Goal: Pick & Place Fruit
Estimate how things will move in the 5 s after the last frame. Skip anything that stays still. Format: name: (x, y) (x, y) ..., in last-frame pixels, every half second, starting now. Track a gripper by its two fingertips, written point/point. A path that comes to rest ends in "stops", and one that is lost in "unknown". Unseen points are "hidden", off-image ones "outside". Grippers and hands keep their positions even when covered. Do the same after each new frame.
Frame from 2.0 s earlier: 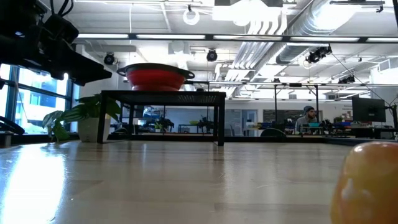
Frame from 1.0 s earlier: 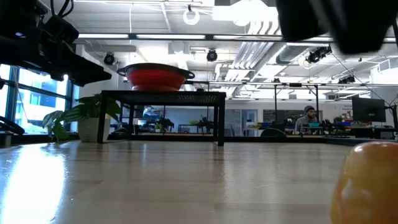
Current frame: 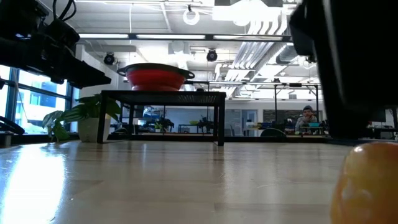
red-orange fruit: (381, 195) (382, 195) (383, 195) (384, 194) (384, 194) (383, 194) (384, 193) (375, 191) (317, 187) (303, 185) (303, 184)
robot's right gripper: (360, 103)/(342, 136) (349, 143)/(338, 153) outside/(380, 182) outside/(376, 212) outside/(391, 220) outside/(391, 220) outside outside (285, 212)/(303, 197) (245, 202)/(284, 190) (223, 171)/(252, 160)

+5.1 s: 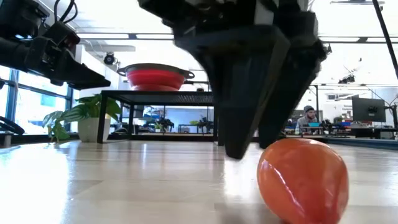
red-orange fruit: (303, 184) (303, 184) (303, 184) (303, 184) (303, 184) (305, 184) (307, 184) (306, 183) (302, 182) (291, 172) (249, 130)
robot's right gripper: (234, 157)/(261, 149) (244, 65)/(311, 74) (187, 1)/(306, 11) (210, 72)/(385, 95) (228, 174)/(386, 207) (232, 192)/(358, 219) (262, 198)/(329, 211) (253, 193)/(312, 205) (249, 193)/(314, 206) (248, 191)/(307, 203) (222, 174)/(268, 183)

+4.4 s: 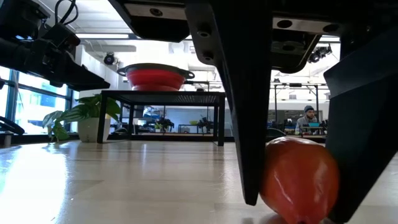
red-orange fruit: (299, 181) (258, 138) (216, 95) (181, 56) (162, 38) (158, 47) hidden hidden hidden hidden hidden
robot's right gripper: (250, 193)/(312, 205) (227, 180)/(277, 191) (207, 114)/(232, 117) (179, 61)/(193, 66) (150, 28)/(159, 33) (153, 51)/(161, 55) (153, 49)/(165, 54) (161, 15)/(168, 18) (156, 1)/(156, 1) (141, 19)/(141, 19) (200, 19)/(200, 19)

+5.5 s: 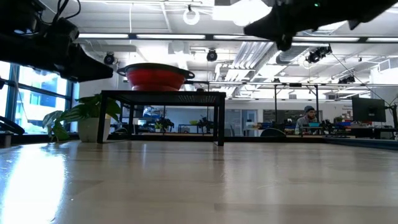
robot's left gripper: (113, 75)/(114, 70) (109, 87)/(110, 82) (109, 87)/(110, 83) (109, 87)/(110, 83) (109, 87)/(110, 83) (109, 87)/(110, 83) (108, 89)/(108, 86) stops
robot's right gripper: (242, 29)/(242, 29) (273, 30)/(273, 30) (297, 33)/(297, 33) (307, 35)/(307, 35) (313, 37)/(313, 38) (308, 51)/(308, 51) (310, 56)/(310, 56) stops

